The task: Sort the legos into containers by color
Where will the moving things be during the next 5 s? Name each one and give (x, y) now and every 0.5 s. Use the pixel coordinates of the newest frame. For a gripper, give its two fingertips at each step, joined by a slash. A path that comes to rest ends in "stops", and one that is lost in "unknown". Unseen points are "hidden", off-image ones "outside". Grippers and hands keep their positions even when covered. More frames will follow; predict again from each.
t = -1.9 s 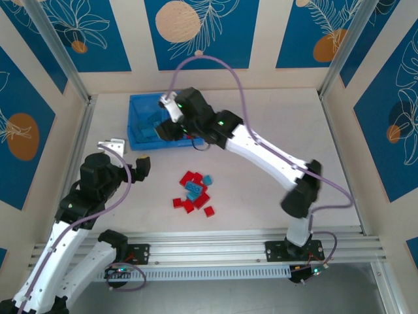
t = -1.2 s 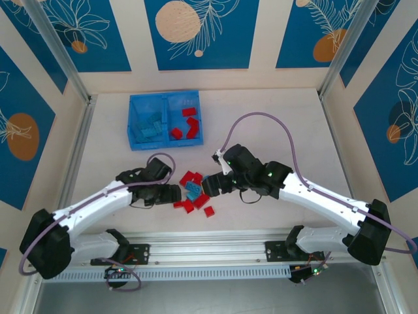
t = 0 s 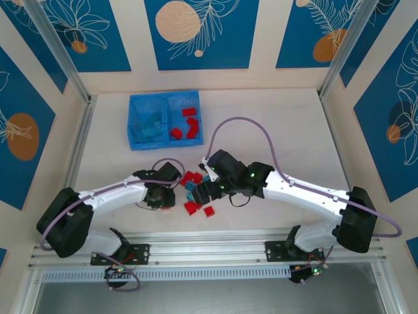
small red lego brick: (165, 205) (170, 167) (175, 129) (176, 121) (176, 122) (176, 122) (176, 122) (176, 122) (176, 122) hidden hidden
long blue lego brick: (193, 188) (193, 188) (193, 188) (193, 188) (193, 188) (192, 189) (187, 188) (181, 183) (172, 167) (157, 134) (152, 127)
long red lego brick: hidden hidden (200, 187) (200, 187) (200, 187) (198, 187) (194, 188) (190, 187) stops
robot's left gripper: (162, 203)/(169, 203) (171, 134)/(178, 133) (173, 114)/(183, 113) (167, 112)/(177, 111) (167, 171)/(179, 173) (152, 170)/(167, 171) (148, 169)/(163, 171) (143, 170)/(159, 171) (129, 169)/(149, 167) (113, 170)/(140, 165) (113, 170)/(140, 166)
robot's right gripper: (196, 196)/(212, 187) (202, 180)/(220, 172) (215, 177)/(234, 171) (212, 176)/(231, 171) (199, 180)/(213, 176) (188, 191)/(199, 186) (182, 189)/(191, 185) (180, 191)/(186, 188) (177, 169)/(182, 166) (151, 114)/(156, 112) (138, 112)/(151, 105)

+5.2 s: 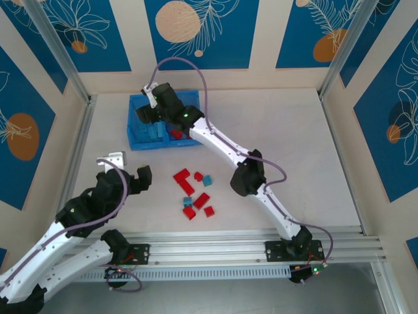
long red lego brick: (182, 175) (182, 175) (180, 176) (179, 176) (179, 166) (181, 139) (180, 123) stops
robot's left gripper: (118, 170)/(145, 167) (150, 173)/(175, 171) (170, 172)/(190, 175) (172, 174)/(185, 177) (171, 172)/(177, 173) (173, 117)/(180, 117) (176, 118)/(186, 118) (172, 114)/(183, 113) (164, 152)/(178, 157) (164, 160)/(181, 176) (153, 158)/(172, 177)
robot's right gripper: (140, 110)/(153, 103) (183, 143)/(200, 133) (211, 175)/(229, 169) (207, 175)/(224, 169) (203, 176)/(220, 171) (210, 167)/(227, 162) (216, 171)/(233, 168) (212, 172)/(230, 170) (200, 183)/(218, 178) (203, 182)/(211, 180) (199, 165)/(204, 163)

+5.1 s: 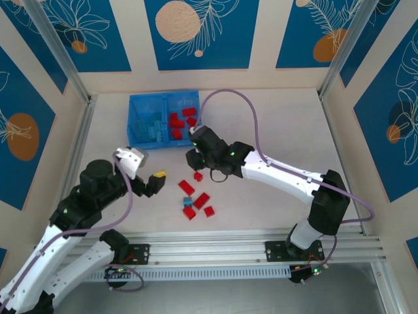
long red lego brick: (187, 187) (187, 187) (187, 187) (187, 187) (186, 188) (185, 189) (181, 190) (172, 172) hidden hidden (187, 114)
robot's left gripper: (141, 154)/(164, 171) (87, 160)/(117, 153) (84, 162)/(114, 154) (92, 163)/(121, 154) (148, 184)/(170, 174) (171, 195)/(192, 186) (176, 192)/(187, 188) (168, 173)/(175, 172) (174, 115)/(180, 114) (175, 107)/(186, 106) (180, 137)/(193, 139)
robot's right gripper: (191, 157)/(196, 155) (147, 123)/(152, 120) (138, 124)/(144, 118) (128, 119)/(138, 108) (172, 148)/(187, 131) (210, 192)/(227, 178) (213, 195)/(230, 183) (210, 196)/(226, 185) (211, 182)/(230, 173) (212, 181)/(231, 174) (214, 171)/(234, 166)

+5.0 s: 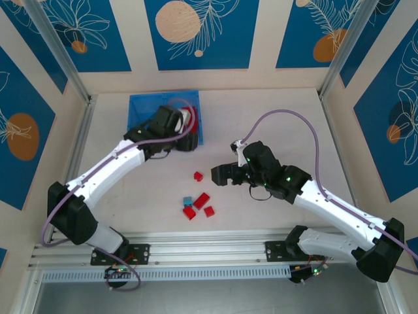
small red lego brick: (199, 177) (199, 177) hidden hidden (187, 116) stops
robot's left gripper: (180, 138)/(193, 140) (190, 167)/(203, 174) (194, 174)/(203, 180) (193, 159)/(199, 162) (179, 102)/(187, 104) (173, 104)/(185, 105) (175, 147)/(188, 150) (177, 197)/(194, 197) (178, 205)/(189, 205) (175, 192)/(182, 192) (148, 130)/(156, 128)
robot's right gripper: (214, 171)/(234, 166) (213, 169)/(233, 165) (214, 170)/(234, 166) (214, 171)/(234, 168) (217, 170)/(237, 167) (222, 173)/(242, 170) (216, 172)/(236, 170) (214, 173)/(234, 170) (216, 170)/(236, 168) (211, 174)/(229, 171) (212, 173)/(230, 169)

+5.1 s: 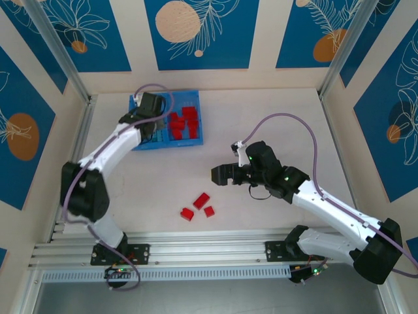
long red lego brick: (201, 201) (201, 201) (201, 201) (201, 201) (201, 201) (205, 201) hidden hidden (185, 132) stops
robot's left gripper: (147, 122)/(154, 120) (142, 111)/(152, 109) (145, 116)/(154, 113) (167, 161)/(178, 171) (169, 174)/(180, 196) (171, 175)/(181, 199) (149, 162)/(167, 183) (132, 158)/(155, 175) (131, 158)/(155, 174) (149, 165)/(167, 187) (163, 169)/(176, 192)
robot's right gripper: (212, 173)/(230, 169) (218, 174)/(236, 170) (214, 176)/(232, 172) (202, 192)/(222, 194) (195, 200)/(211, 202) (202, 195)/(209, 196) (178, 140)/(185, 138) (179, 115)/(186, 113) (176, 122)/(187, 118) (195, 150)/(209, 146) (201, 207)/(221, 201)

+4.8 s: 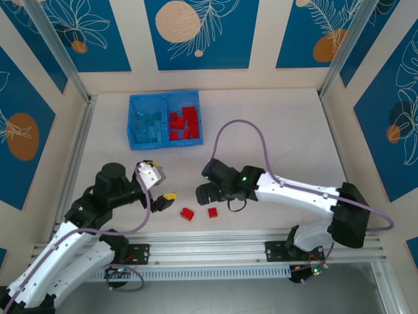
small red lego brick: (212, 213) hidden hidden hidden hidden hidden hidden (182, 129) stops
robot's left gripper: (161, 168)/(175, 192) (163, 169)/(176, 192) (162, 169)/(176, 192) (161, 168)/(175, 192) (140, 159)/(161, 177) (132, 157)/(156, 173) (135, 158)/(158, 173) (162, 167)/(182, 177) (176, 202)/(196, 213) (182, 211)/(194, 217) (184, 193)/(193, 197)
robot's right gripper: (202, 195)/(222, 190) (206, 212)/(218, 208) (208, 214)/(217, 211) (203, 184)/(210, 183) (183, 121)/(190, 120) (175, 120)/(183, 118) (177, 120)/(188, 117) (204, 151)/(220, 142) (219, 169)/(239, 162) (220, 174)/(240, 168) (220, 180)/(236, 174)

